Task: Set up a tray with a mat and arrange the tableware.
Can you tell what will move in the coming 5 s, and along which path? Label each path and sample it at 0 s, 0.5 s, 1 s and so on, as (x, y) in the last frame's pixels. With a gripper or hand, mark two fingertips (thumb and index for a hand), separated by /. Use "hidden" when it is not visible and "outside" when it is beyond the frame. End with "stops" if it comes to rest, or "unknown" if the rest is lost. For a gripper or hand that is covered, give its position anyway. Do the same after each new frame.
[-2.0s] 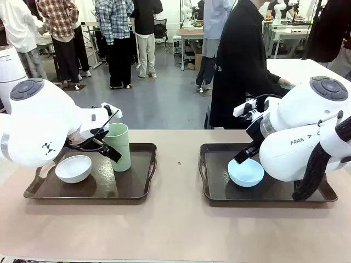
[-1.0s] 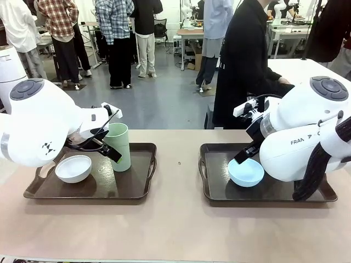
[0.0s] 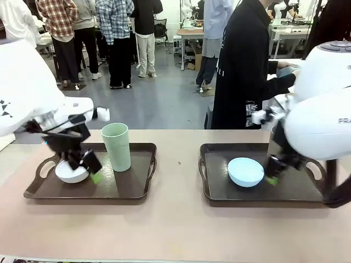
light teal cloth mat: (290, 73) (287, 74) (290, 74) (276, 75) (237, 79) (198, 82) (161, 86) (135, 90) (120, 98) (108, 104) (105, 106)
hand on the left: (303, 71)/(307, 75) (298, 72)/(303, 76) (287, 71)/(292, 75) (267, 71)/(272, 75) (229, 72)/(231, 75) (191, 73)/(190, 76) (155, 74)/(152, 77) (129, 78)/(126, 81) (109, 85)/(106, 88) (89, 91)/(86, 94) (84, 95)/(79, 97)
hand on the right: (290, 66)/(298, 67) (288, 68)/(297, 70) (285, 67)/(292, 69) (275, 68)/(280, 70) (240, 73)/(243, 76) (206, 79)/(207, 83) (173, 84)/(171, 89) (146, 89)/(144, 94) (134, 94)/(135, 100) (123, 99)/(126, 105) (121, 99)/(124, 105)
robot's left gripper: (98, 177)/(79, 166) (101, 174)/(81, 164) (29, 129)/(22, 136) (51, 110)/(49, 127) (97, 117)/(97, 143) (86, 109)/(88, 136) (80, 106)/(84, 134) (83, 107)/(86, 135) stops
robot's right gripper: (292, 167)/(268, 180) (290, 165)/(266, 177) (346, 150)/(334, 142) (327, 139)/(326, 121) (310, 143)/(318, 114) (316, 136)/(327, 105) stops

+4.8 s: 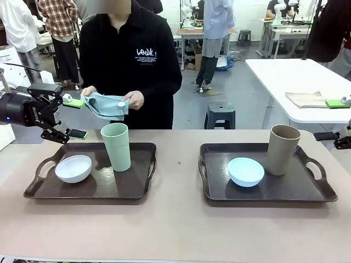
light teal cloth mat: (106, 106) (104, 107) (103, 107) (106, 106) (109, 105) (116, 98) (119, 98) (121, 99) (121, 99) (121, 100) (121, 94)
hand on the left: (86, 95)/(81, 97) (81, 95)/(76, 98) (79, 96)/(74, 98) (82, 94)/(76, 96) (95, 84)/(92, 88) (109, 73)/(107, 76) (113, 71)/(112, 74) (115, 70)/(113, 75) (115, 71)/(113, 76) (106, 73)/(103, 77) (86, 70)/(86, 74)
hand on the right: (122, 99)/(126, 104) (119, 100)/(122, 105) (118, 99)/(122, 105) (122, 99)/(125, 104) (126, 106)/(125, 114) (115, 81)/(113, 86) (114, 73)/(113, 77) (117, 71)/(117, 75) (120, 71)/(120, 75) (132, 72)/(132, 75) (154, 70)/(154, 73)
robot's left gripper: (83, 107)/(87, 135) (83, 107)/(87, 135) (83, 107)/(87, 135) (81, 105)/(85, 133) (67, 106)/(55, 114) (68, 107)/(54, 115) (65, 119)/(42, 118) (65, 120)/(43, 119) (62, 131)/(39, 128) (55, 135)/(32, 133) (53, 149)/(33, 144)
robot's right gripper: (316, 136)/(326, 105) (316, 136)/(326, 105) (316, 136)/(326, 105) (310, 135)/(318, 107) (243, 108)/(231, 106) (231, 104)/(218, 110) (191, 128)/(194, 140) (181, 126)/(184, 138) (168, 124)/(171, 140) (148, 136)/(151, 152) (136, 131)/(136, 145)

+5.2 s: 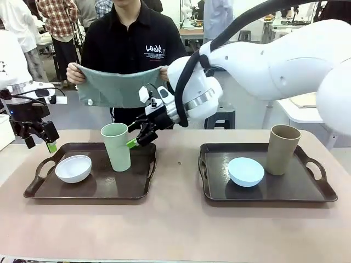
white bowl: (73, 169) (73, 169) (73, 169) (73, 169) (73, 169) (72, 167) (71, 166) (71, 164) (70, 155) (65, 118) (66, 126)
light green cup: (117, 147) (115, 148) (114, 148) (114, 148) (114, 148) (114, 148) (114, 148) (116, 145) (112, 133) (107, 104) (104, 107)
light teal cloth mat: (118, 88) (112, 89) (114, 86) (118, 82) (122, 79) (120, 83) (119, 88) (117, 89) (122, 89) (121, 94) (105, 105)
hand on the left: (77, 65)/(82, 71) (86, 44)/(85, 49) (93, 48)/(93, 53) (101, 58)/(101, 62) (107, 66)/(108, 69) (108, 59)/(107, 63) (110, 53)/(105, 58) (111, 53)/(104, 58) (101, 56)/(101, 60) (71, 51)/(69, 55) outside
hand on the right: (161, 68)/(161, 71) (153, 90)/(152, 94) (143, 81)/(141, 84) (132, 65)/(131, 65) (123, 51)/(121, 50) (120, 51)/(118, 51) (117, 50)/(115, 52) (118, 53)/(115, 55) (124, 56)/(121, 59) outside outside
robot's left gripper: (53, 152)/(33, 148) (55, 153)/(35, 149) (61, 159)/(41, 156) (66, 162)/(46, 161) (66, 168)/(50, 167) (63, 169)/(57, 169) (61, 169)/(58, 169) (60, 167)/(59, 167) (60, 157)/(59, 157) (53, 120)/(52, 120) (55, 128)/(54, 128)
robot's right gripper: (126, 132)/(126, 146) (123, 133)/(123, 147) (123, 136)/(123, 149) (120, 140)/(120, 153) (113, 147)/(114, 157) (111, 152)/(112, 157) (111, 155)/(111, 156) (115, 150)/(116, 157) (106, 130)/(108, 141) (106, 105)/(107, 118) (103, 109)/(104, 122)

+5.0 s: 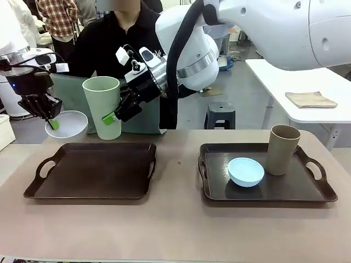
white bowl: (66, 126) (66, 125) (66, 125) (66, 125) (66, 125) (66, 125) (66, 125) (68, 131) (71, 141) (78, 150) (84, 157)
light green cup: (104, 107) (104, 106) (104, 106) (104, 106) (104, 106) (104, 106) (104, 106) (109, 114) (118, 128) (120, 137) (121, 144)
light teal cloth mat: (105, 105) (90, 140) (88, 166) (89, 184) (89, 183) (90, 181) stops
hand on the left: outside (24, 138)/(21, 144) (21, 165)/(10, 176) (34, 156)/(31, 162) (55, 144)/(52, 147) (77, 125)/(74, 128) (112, 118)/(110, 122) outside outside outside outside
hand on the right: outside (146, 139)/(143, 146) (136, 167)/(139, 179) (151, 157)/(157, 166) (151, 142)/(157, 146) (158, 129)/(160, 132) (147, 120)/(146, 123) outside outside outside (213, 100)/(215, 105)
robot's left gripper: (55, 128)/(54, 128) (55, 127)/(54, 127) (55, 127)/(54, 127) (55, 127)/(54, 127) (55, 127)/(54, 127) (55, 127)/(54, 127) (55, 127)/(54, 127) (59, 138)/(58, 138) (61, 144)/(60, 144) (66, 153)/(65, 152) (73, 159)/(72, 159)
robot's right gripper: (103, 109)/(104, 122) (102, 107)/(104, 120) (102, 107)/(104, 120) (102, 107)/(104, 120) (102, 107)/(104, 120) (102, 107)/(104, 120) (102, 107)/(104, 120) (109, 118)/(112, 131) (117, 131)/(120, 144) (118, 140)/(122, 154) (117, 144)/(122, 157)

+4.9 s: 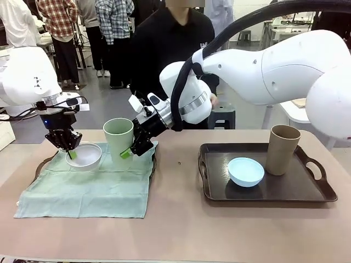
white bowl: (84, 157) (86, 161) (86, 163) stops
light green cup: (120, 143) (124, 147) (125, 150) (125, 150) (127, 150) (130, 151) stops
beige cloth mat: (310, 100) hidden hidden hidden (310, 100) (310, 100) (310, 100) (310, 99) (307, 95) (310, 82) (313, 70)
hand on the left: outside (230, 98)/(230, 102) (234, 101)/(235, 104) outside (286, 101)/(288, 104) (304, 96)/(306, 100) (324, 99)/(327, 103) (330, 100)/(334, 104) (324, 95)/(329, 99) (322, 80)/(327, 83) (314, 66)/(320, 69)
hand on the right: (211, 101)/(212, 106) (221, 96)/(225, 100) outside outside outside outside (301, 85)/(306, 86) (304, 85)/(310, 87) (305, 83)/(312, 84) (308, 72)/(316, 73) (308, 60)/(317, 62)
robot's left gripper: (73, 158)/(72, 157) (75, 163)/(74, 163) (83, 162)/(69, 161) (81, 163)/(69, 162) (72, 158)/(61, 156) (61, 145)/(49, 143) (64, 130)/(53, 126) (79, 114)/(69, 107) stops
robot's right gripper: (116, 143)/(121, 156) (122, 147)/(126, 160) (123, 150)/(128, 164) (124, 146)/(128, 159) (130, 141)/(133, 154) (138, 136)/(140, 149) (161, 119)/(153, 130) (188, 158)/(168, 161) (191, 142)/(154, 138) (191, 154)/(159, 152) (190, 154)/(158, 152)

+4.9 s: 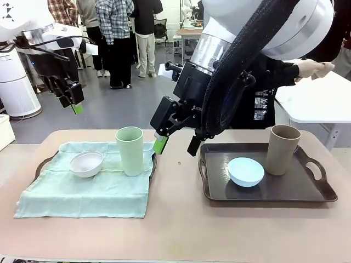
beige cloth mat: (313, 70) hidden (279, 88) (259, 94) (243, 98) (245, 103) (250, 107) (252, 108) (250, 107) (239, 105) (229, 104)
hand on the left: (320, 65)/(326, 67) (292, 72)/(297, 76) (276, 79)/(279, 83) (250, 84)/(252, 88) (227, 89)/(228, 95) (225, 94)/(224, 100) (229, 97)/(227, 103) (231, 98)/(229, 103) (229, 94)/(227, 99) (227, 86)/(226, 91) (229, 82)/(229, 86)
hand on the right: (308, 60)/(317, 62) outside (279, 81)/(285, 85) (265, 86)/(269, 90) (254, 90)/(260, 94) (257, 94)/(264, 99) (264, 97)/(270, 102) (267, 99)/(273, 104) (264, 100)/(270, 105) (253, 104)/(258, 111) (244, 99)/(247, 106)
robot's left gripper: (79, 113)/(68, 107) (81, 114)/(70, 108) (80, 115)/(70, 109) (81, 86)/(73, 95) (75, 71)/(75, 95) (77, 102)/(74, 127) (78, 104)/(73, 130) (78, 105)/(74, 130) (78, 105)/(74, 130) (78, 105)/(74, 130) (85, 105)/(79, 130)
robot's right gripper: (190, 154)/(158, 152) (270, 142)/(232, 141) (312, 142)/(268, 140) (319, 131)/(302, 104) (318, 128)/(321, 90) (329, 134)/(330, 95) (329, 135)/(329, 96) (329, 135)/(329, 96) (329, 135)/(329, 96) (329, 135)/(329, 97) (328, 129)/(330, 92)

